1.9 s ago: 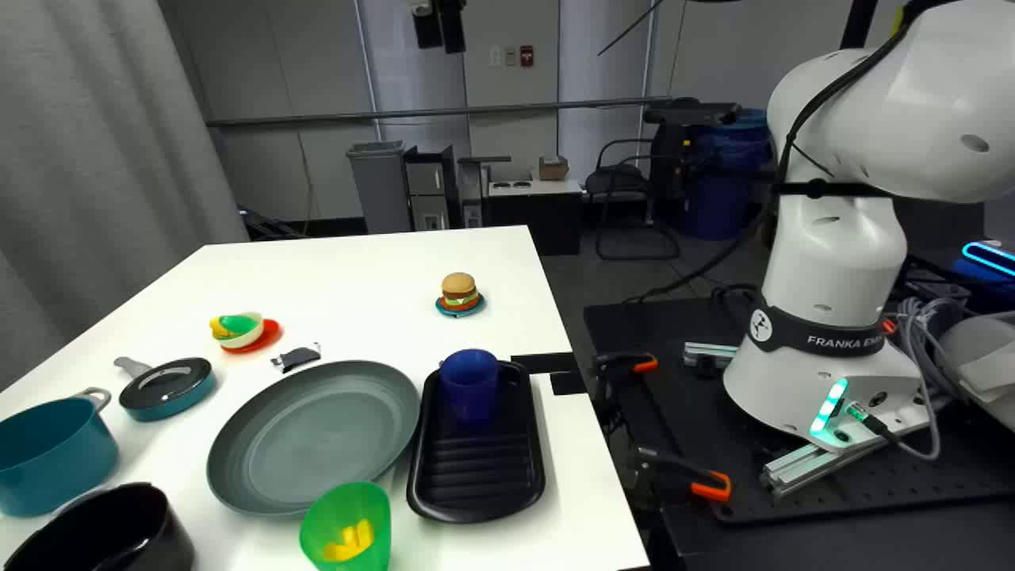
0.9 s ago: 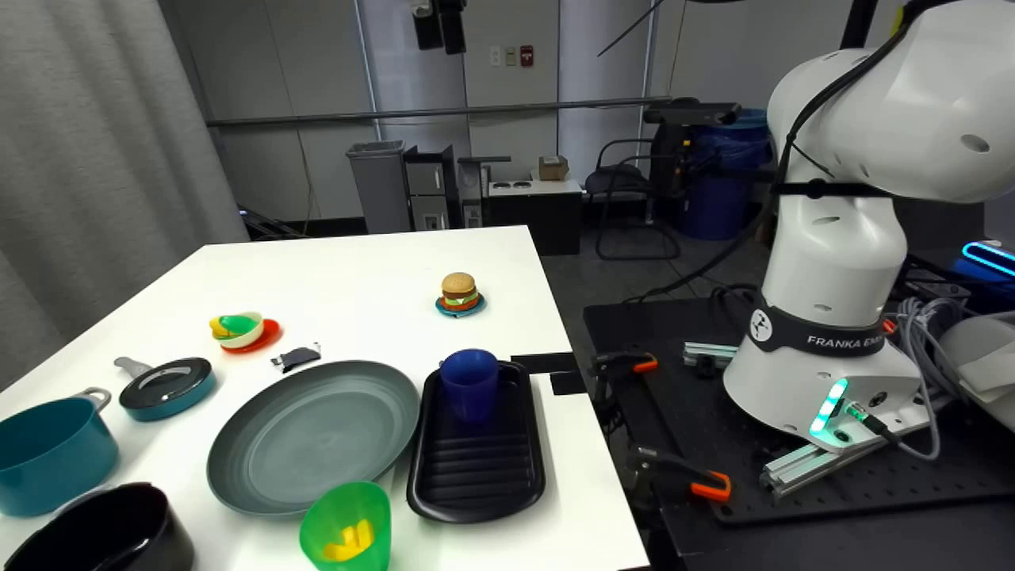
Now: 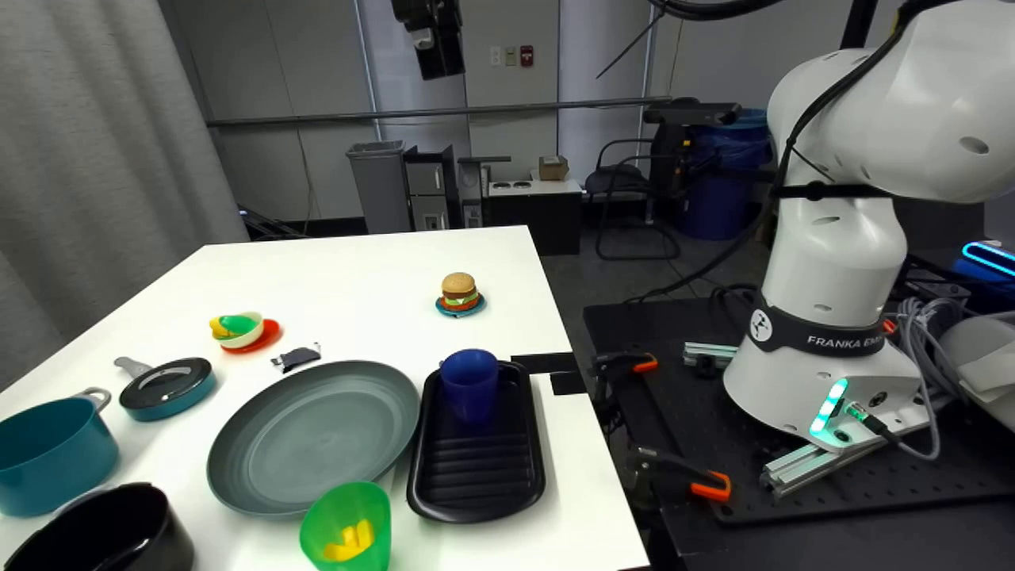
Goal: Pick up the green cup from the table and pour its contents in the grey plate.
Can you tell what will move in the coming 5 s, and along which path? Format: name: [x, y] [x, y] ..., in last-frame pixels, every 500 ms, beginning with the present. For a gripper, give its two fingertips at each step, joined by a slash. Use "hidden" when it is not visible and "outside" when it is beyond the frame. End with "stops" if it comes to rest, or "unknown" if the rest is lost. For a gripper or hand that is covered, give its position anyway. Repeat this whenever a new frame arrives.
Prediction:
gripper: [455, 73]/[437, 78] [467, 109]/[460, 129] [469, 162]/[469, 190] [474, 215]/[481, 249] [464, 255]/[484, 299] [446, 298]/[480, 348] [408, 338]/[449, 389] [389, 370]/[438, 422] [385, 373]/[435, 424] [387, 371]/[437, 421] [386, 402]/[440, 456]

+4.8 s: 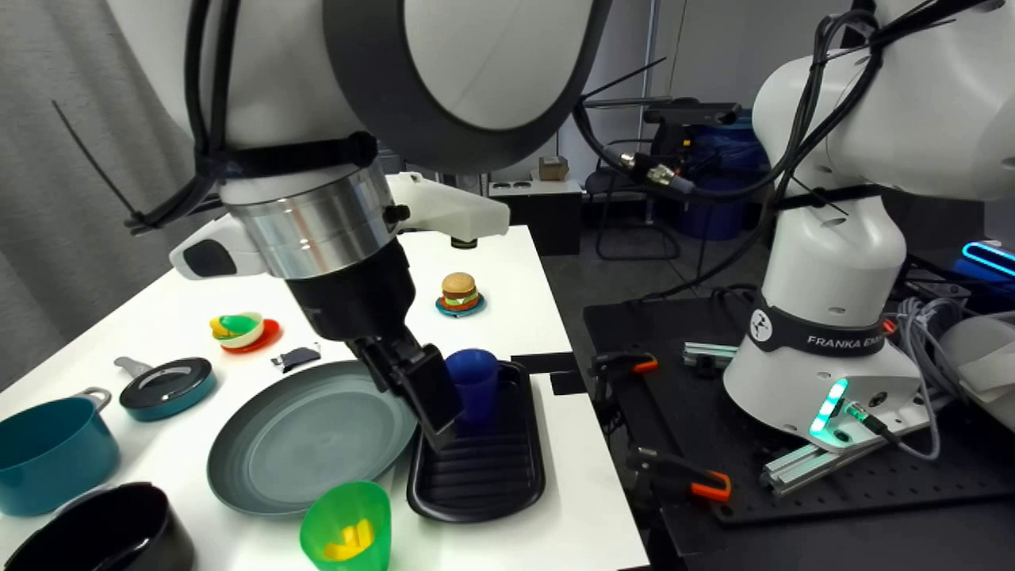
green plastic cup: [346, 533] [346, 533] [346, 533] [346, 533] [346, 533] [348, 533] [354, 534] [360, 534] [310, 510] [257, 481] [203, 414]
yellow toy fry: [333, 552] [333, 552] [333, 552] [333, 552] [333, 552] [333, 552] hidden hidden hidden [251, 489] hidden
gripper: [390, 385]/[441, 437] [372, 431]/[428, 489] [347, 464]/[400, 527] [366, 489]/[419, 551] [375, 512]/outside [363, 525]/outside [374, 540]/outside [389, 565]/outside [358, 554]/[360, 557] [281, 491]/[284, 494] [224, 425]/[226, 428]

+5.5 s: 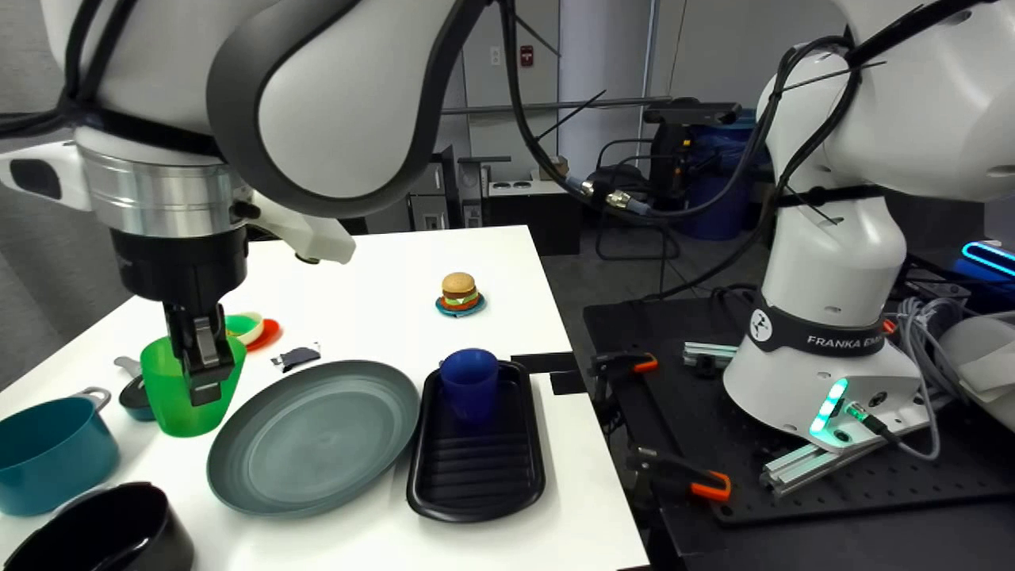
green plastic cup: [192, 382] [190, 349] [189, 327] [199, 325] [210, 323] [209, 317] [182, 296] [137, 240] [61, 160] [44, 135] [24, 108]
yellow toy fry: hidden hidden hidden hidden hidden hidden hidden hidden [237, 324] [301, 412] [301, 411]
gripper: [204, 395]/[205, 398] [196, 357]/[197, 360] [191, 338]/[191, 341] [213, 343]/[212, 345] [226, 337]/[225, 340] [225, 349]/[225, 352] [192, 322]/[191, 325] [139, 266]/[137, 269] [53, 186]/[50, 189] [29, 164]/[25, 167] outside

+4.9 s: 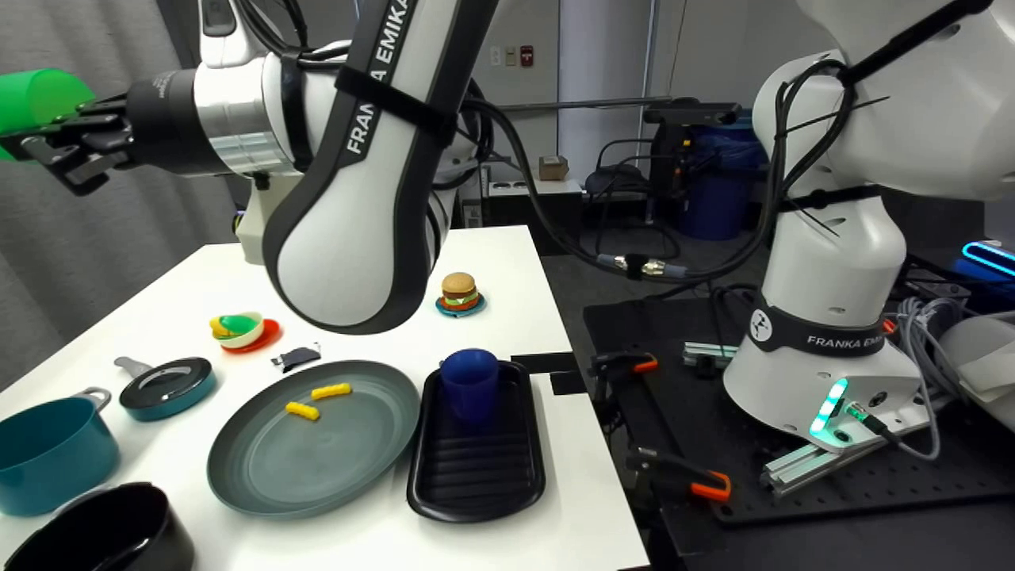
green plastic cup: [27, 114] [8, 70] [4, 37] [2, 18] [17, 53] [78, 167] [165, 263] [250, 355] [274, 374] [277, 356] [285, 361]
yellow toy fry: [301, 411] [301, 411] [312, 407] [321, 406] stops
yellow toy fry: hidden hidden hidden [334, 456] [362, 435] stops
gripper: [4, 142]/[0, 145] outside outside outside outside [75, 197]/[71, 200] [195, 321]/[193, 324] [257, 380]/[256, 383] [289, 410]/[289, 413] [282, 354]/[282, 357] [292, 361]/[293, 364]

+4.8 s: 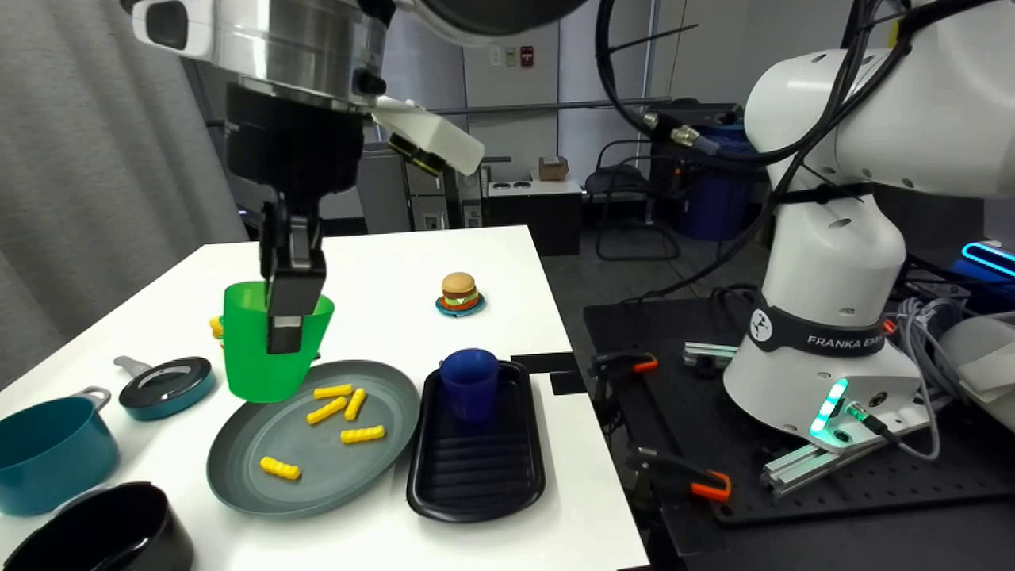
green plastic cup: [274, 341] [302, 391] [330, 442] [350, 485] [341, 497] [332, 510] [325, 520] stops
gripper: [282, 346]/[283, 349] [318, 391]/[320, 394] [366, 444]/[368, 448] [366, 502]/[367, 506] [349, 540]/[350, 543] [355, 535]/[357, 538] [338, 529]/[349, 549] [324, 510]/[357, 567] [297, 491]/[336, 563] [275, 418]/[305, 491] [281, 325]/[287, 384]

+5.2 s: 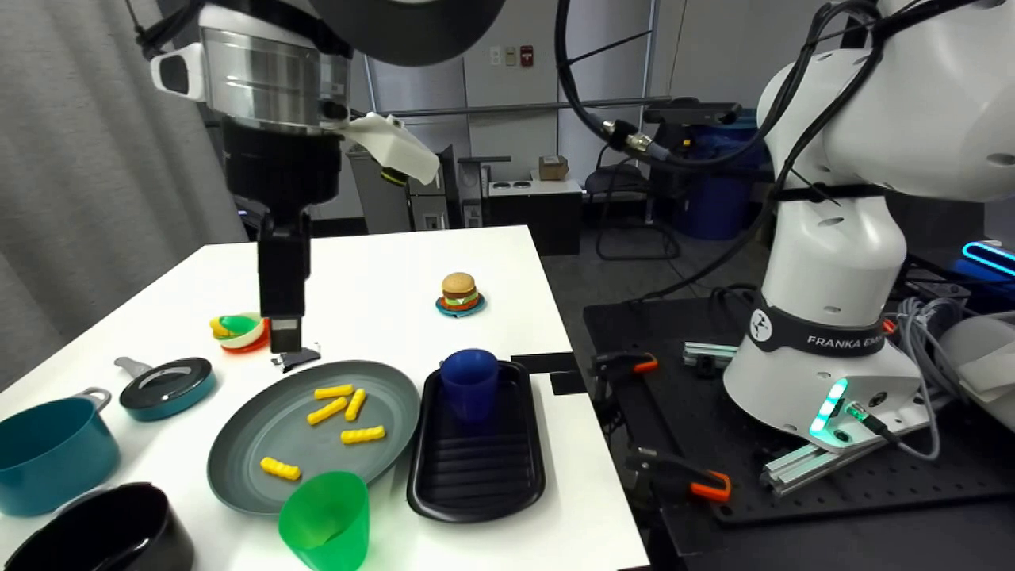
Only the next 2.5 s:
gripper: [291, 296]/[288, 347] [315, 246]/[301, 284] stops

